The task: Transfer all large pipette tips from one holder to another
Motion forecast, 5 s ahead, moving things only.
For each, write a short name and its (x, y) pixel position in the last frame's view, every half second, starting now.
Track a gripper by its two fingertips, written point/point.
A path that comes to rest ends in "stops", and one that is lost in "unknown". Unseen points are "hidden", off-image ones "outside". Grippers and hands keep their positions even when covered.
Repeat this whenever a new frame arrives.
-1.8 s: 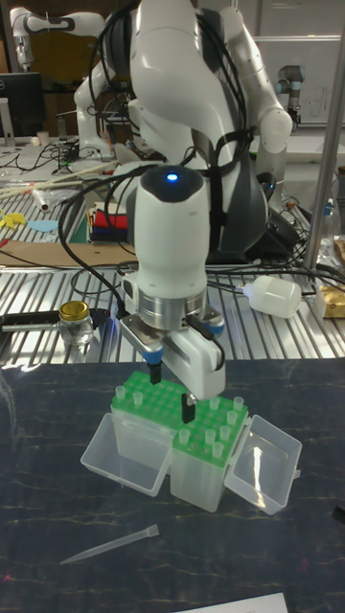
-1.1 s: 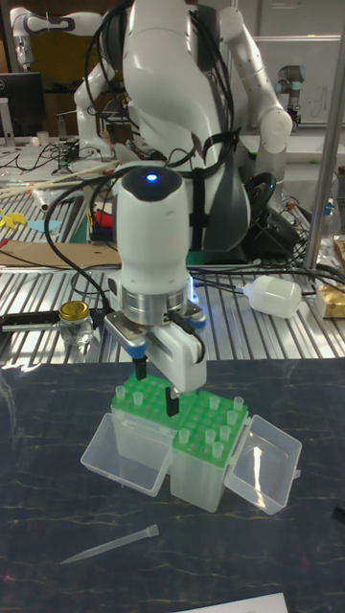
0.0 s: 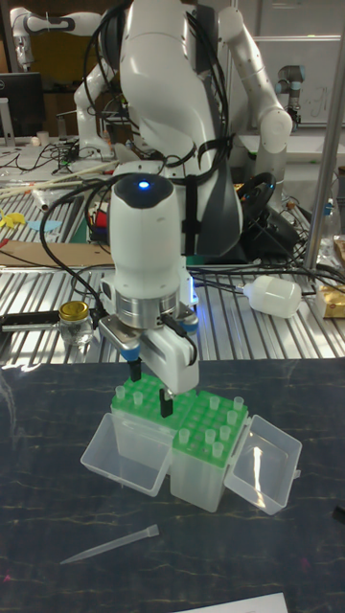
robot gripper: (136, 380)/(166, 415) (134, 381)/(163, 416) (131, 382)/(160, 417) (129, 383)/(158, 418) (129, 382)/(158, 417) (128, 380)/(156, 415) (127, 377)/(154, 412) (127, 379)/(151, 412) (126, 381)/(149, 412) (126, 382)/(147, 412) (130, 389)/(142, 404)

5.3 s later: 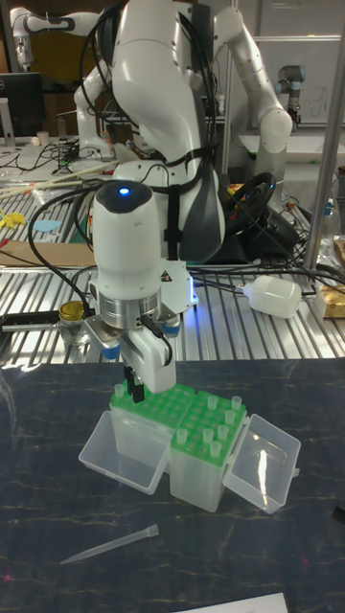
clear large pipette tip: (139, 423) (139, 423) (140, 410) (140, 396) (141, 383) (143, 372) (149, 365) (156, 358) (163, 356) (173, 363) (181, 370)
robot gripper: (133, 393)/(139, 400) (133, 393)/(139, 400) (135, 379)/(142, 387) (137, 365)/(143, 372) (139, 350)/(145, 357) (141, 338)/(148, 345) (146, 330)/(152, 337) (150, 322)/(156, 329) (156, 320)/(162, 326) (166, 326)/(172, 333) (175, 333)/(180, 340)

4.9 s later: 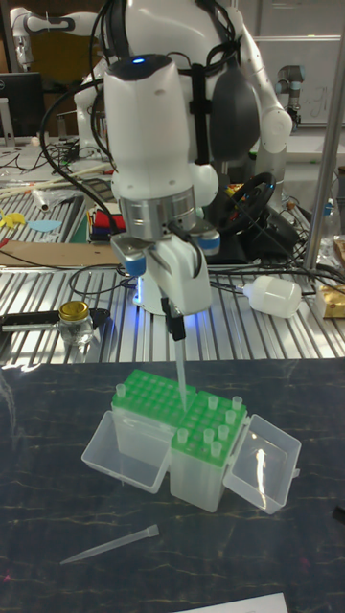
clear large pipette tip: (181, 368) (184, 375) (185, 379) (185, 383) (184, 388) (186, 395) (189, 403) (190, 411) (190, 425) (190, 439) (190, 448)
robot gripper: (174, 331)/(180, 339) (178, 338)/(184, 346) (179, 342)/(185, 350) (178, 347)/(184, 355) (177, 354)/(183, 361) (179, 361)/(185, 368) (183, 369)/(188, 376) (185, 372)/(191, 382) (183, 367)/(195, 388) (180, 362)/(198, 394) (176, 359)/(198, 396)

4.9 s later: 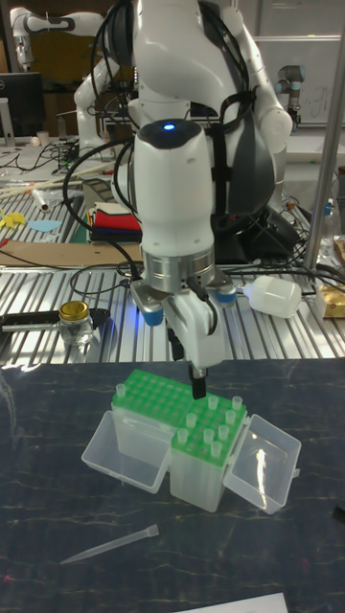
robot gripper: (179, 359)/(199, 397) (162, 358)/(190, 392) (148, 357)/(182, 389) (126, 361)/(167, 387) (114, 365)/(158, 388) (107, 371)/(152, 390) (100, 377)/(146, 393) (96, 380)/(143, 394) stops

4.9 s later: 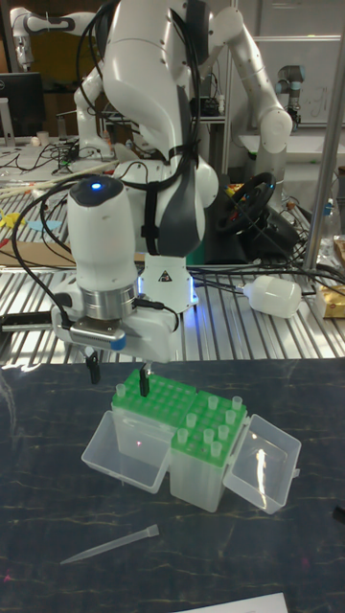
clear large pipette tip: (123, 417) (123, 417) (123, 417) (122, 417) (121, 416) (124, 401) (127, 386) (127, 373) (126, 360) (126, 347) (139, 343)
robot gripper: (96, 382)/(144, 395) (96, 384)/(142, 397) (99, 386)/(139, 397) (106, 388)/(131, 395) (113, 390)/(123, 393) (117, 376)/(127, 379) (120, 361)/(130, 364) (120, 347)/(130, 350) (119, 333)/(130, 336) (119, 318)/(129, 322) (131, 315)/(140, 318)

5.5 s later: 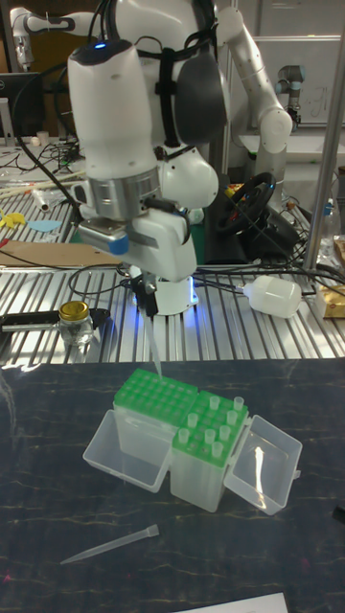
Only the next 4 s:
clear large pipette tip: (151, 339) (160, 343) (171, 347) (178, 352) (184, 358) (189, 365) (192, 370) (195, 374) (197, 376)
robot gripper: (143, 311)/(152, 315) (152, 313)/(161, 318) (163, 316)/(171, 322) (171, 320)/(178, 326) (177, 326)/(184, 332) (184, 331)/(191, 338) (188, 335)/(195, 341) (191, 338)/(198, 345) (193, 340)/(201, 347)

